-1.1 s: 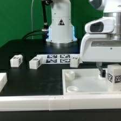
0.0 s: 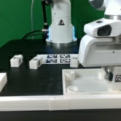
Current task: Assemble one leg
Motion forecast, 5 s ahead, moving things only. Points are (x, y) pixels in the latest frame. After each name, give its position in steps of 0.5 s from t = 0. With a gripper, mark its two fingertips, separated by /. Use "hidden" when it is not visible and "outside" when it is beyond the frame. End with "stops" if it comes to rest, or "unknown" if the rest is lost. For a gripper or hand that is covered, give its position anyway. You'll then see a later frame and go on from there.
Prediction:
white table leg with tags: (117, 78) (115, 78) (114, 78) (115, 78) (115, 78) (115, 78) (116, 78) (116, 77) (112, 77) (105, 77) (98, 76)
white square tabletop: (93, 83) (93, 83) (93, 83) (93, 83) (93, 83) (93, 83) (93, 83) (93, 83) (90, 82) (85, 81) (81, 80)
gripper: (111, 80)/(120, 79) (111, 79)/(120, 81) (112, 78)/(119, 82) (109, 76)/outside (104, 78)/outside (105, 80)/outside (111, 79)/(120, 78) (111, 78)/(120, 79) (101, 77)/(111, 80) (91, 75)/(98, 79) (87, 72)/(104, 82)

